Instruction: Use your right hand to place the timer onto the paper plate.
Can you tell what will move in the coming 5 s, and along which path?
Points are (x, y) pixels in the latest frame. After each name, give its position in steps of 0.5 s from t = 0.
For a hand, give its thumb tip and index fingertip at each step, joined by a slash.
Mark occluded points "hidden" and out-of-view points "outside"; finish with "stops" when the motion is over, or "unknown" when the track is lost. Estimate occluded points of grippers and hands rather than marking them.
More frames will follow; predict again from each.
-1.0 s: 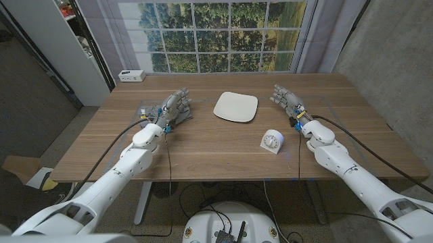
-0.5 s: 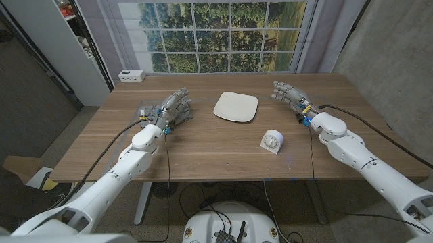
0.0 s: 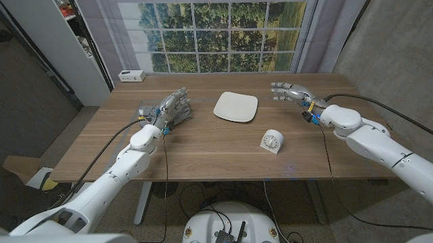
white kitchen timer: (272, 141) (272, 141) (272, 141) (272, 141) (272, 141) (272, 141) (272, 141) (272, 141) (273, 137) (272, 124) (264, 111)
right robot hand: (273, 99)/(271, 84) (277, 104)/(272, 90) (275, 111)/(271, 101) (275, 124)/(273, 114) (273, 131)/(274, 121) (271, 138)/(275, 128) (271, 138)/(275, 128) (270, 138)/(275, 128) (272, 134)/(275, 123) (272, 122)/(274, 111) (264, 109)/(266, 98)

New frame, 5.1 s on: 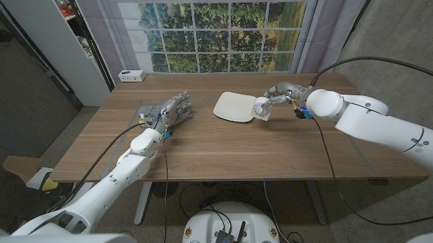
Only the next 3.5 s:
white kitchen timer: (262, 109) (251, 103) (242, 100) (236, 98) (233, 102) (233, 104) stops
right robot hand: (262, 106)/(265, 95) (252, 100)/(254, 90) (243, 97)/(244, 87) (237, 95)/(237, 86) (234, 99)/(234, 90) (234, 102)/(234, 93) (234, 101)/(233, 90) (234, 98)/(233, 87)

